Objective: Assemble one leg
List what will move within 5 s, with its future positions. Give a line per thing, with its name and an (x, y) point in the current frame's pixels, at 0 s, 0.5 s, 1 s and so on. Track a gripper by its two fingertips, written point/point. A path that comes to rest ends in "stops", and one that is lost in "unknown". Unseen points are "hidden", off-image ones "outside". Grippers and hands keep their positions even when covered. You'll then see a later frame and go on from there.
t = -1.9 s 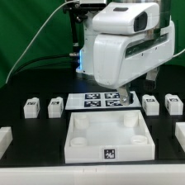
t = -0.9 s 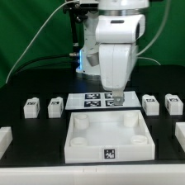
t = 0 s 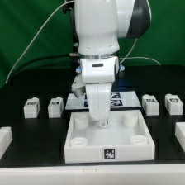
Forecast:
white square tabletop: (109, 136) (105, 135) (116, 139) (127, 143) (138, 146) (143, 146) stops
gripper: (103, 126)/(104, 114) (103, 120)/(104, 119) (103, 120)/(103, 119) (108, 124)/(108, 123) (132, 131)/(132, 130) (136, 132)/(135, 131) (137, 138)/(133, 126) (136, 139)/(133, 125) (135, 130)/(134, 117) (148, 114)/(153, 103) (153, 108)/(172, 99)

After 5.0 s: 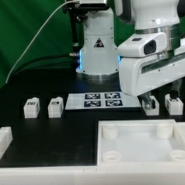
white table leg with tags: (174, 104) (174, 104) (174, 104) (174, 104) (174, 104) (174, 104) (175, 104) (178, 104) (177, 102) (176, 89) (172, 60)
gripper: (153, 108)/(172, 99) (161, 97)/outside (161, 97)/outside (169, 91)/outside (170, 94)/outside (167, 100)/outside (167, 103)/outside (174, 102)/(183, 101) (174, 102)/(183, 101) (166, 89)/(178, 86) (164, 61)/(178, 58)

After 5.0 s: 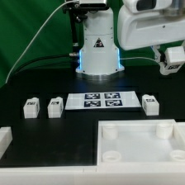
white table leg with tags: (172, 60) (169, 72) (180, 70) (180, 79) (183, 109) (182, 123) (181, 132) (180, 135) (180, 138) stops
gripper: (164, 61)/(178, 58) (159, 71)/(174, 69) (171, 69)/outside (171, 80)/outside (177, 108)/outside (173, 121)/outside (172, 129)/outside (171, 133)/outside (162, 135)/outside (160, 136)/outside (162, 128)/outside

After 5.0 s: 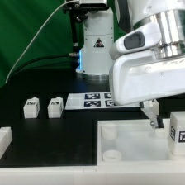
gripper: (162, 128)/outside (159, 130)/outside (162, 131)/outside (171, 128)/outside (171, 129)/outside (180, 126)/outside (178, 125)/outside (166, 127)/outside (159, 136)/outside (172, 133)/outside (174, 133)/outside

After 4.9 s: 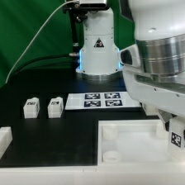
gripper: (174, 133)/outside (177, 131)/(182, 139) (172, 129)/outside (165, 135)/outside (171, 134)/outside (173, 133)/outside (179, 131)/outside (169, 128)/outside (162, 134)/outside (164, 135)/outside (173, 133)/outside

